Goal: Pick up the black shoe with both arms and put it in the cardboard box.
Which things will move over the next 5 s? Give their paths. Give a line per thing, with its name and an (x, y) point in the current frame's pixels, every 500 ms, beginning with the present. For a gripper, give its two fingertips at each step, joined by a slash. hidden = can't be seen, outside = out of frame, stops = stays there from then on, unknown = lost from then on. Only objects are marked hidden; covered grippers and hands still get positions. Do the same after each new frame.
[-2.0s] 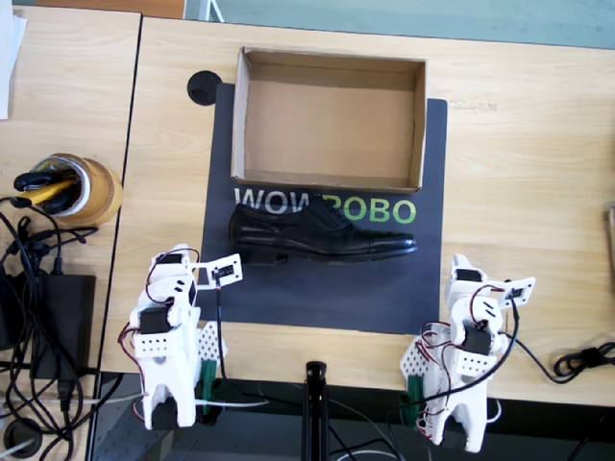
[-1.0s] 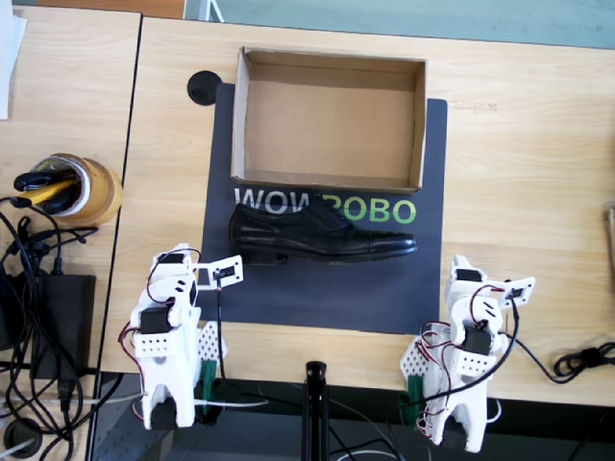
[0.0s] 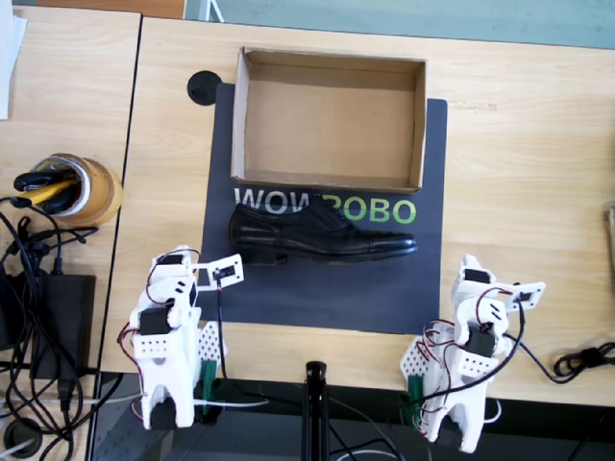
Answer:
robot's left gripper: (191, 250)/(191, 250) (186, 243)/(186, 243) (184, 231)/(184, 230) (201, 241)/(201, 241) (215, 255)/(215, 255) (219, 269)/(231, 211) (239, 273)/(262, 207) (249, 276)/(275, 211) (244, 265)/(263, 202) (248, 259)/(267, 199) (255, 252)/(272, 209)
robot's right gripper: (471, 261)/(471, 261) (482, 254)/(482, 254) (476, 248)/(476, 248) (444, 251)/(444, 251) (429, 261)/(429, 261) (429, 266)/(410, 237) (429, 273)/(403, 235) (418, 267)/(392, 228) (410, 253)/(387, 215) (399, 253)/(379, 222) (399, 253)/(388, 236)

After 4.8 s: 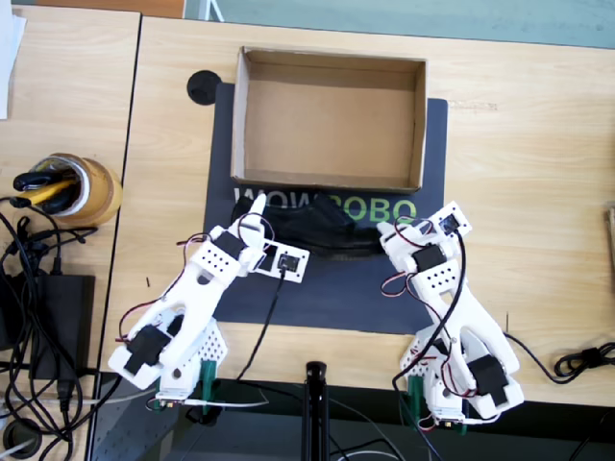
black leather shoe: (318, 229) (318, 218) (317, 204) (320, 170) (325, 140) (325, 125) (325, 120) (326, 129) (330, 150) stops
robot's left gripper: (252, 256)/(273, 202) (256, 247)/(274, 204) (246, 219)/(262, 176) (241, 175)/(247, 133) (247, 150)/(252, 108) (253, 133)/(257, 93) (253, 139)/(257, 97) (243, 155)/(245, 97) (239, 154)/(241, 90) (206, 158)/(206, 157) (174, 198)/(174, 198)
robot's right gripper: (399, 253)/(386, 233) (402, 249)/(392, 234) (404, 224)/(396, 208) (415, 187)/(411, 170) (414, 161)/(413, 145) (412, 142)/(410, 126) (410, 142)/(408, 121) (417, 155)/(413, 110) (420, 157)/(414, 106) (439, 167)/(439, 165) (479, 196)/(479, 195)

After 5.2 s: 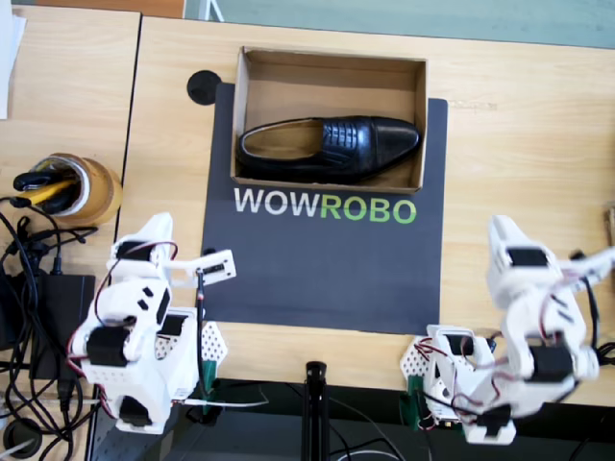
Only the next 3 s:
robot's left gripper: (172, 215)/(172, 215) (175, 238)/(175, 238) (183, 241)/(183, 241) (191, 245)/(191, 245) stops
robot's right gripper: (494, 224)/(494, 223) (509, 279)/(509, 279) (501, 273)/(501, 273) (479, 256)/(479, 256) (456, 256)/(456, 256) stops

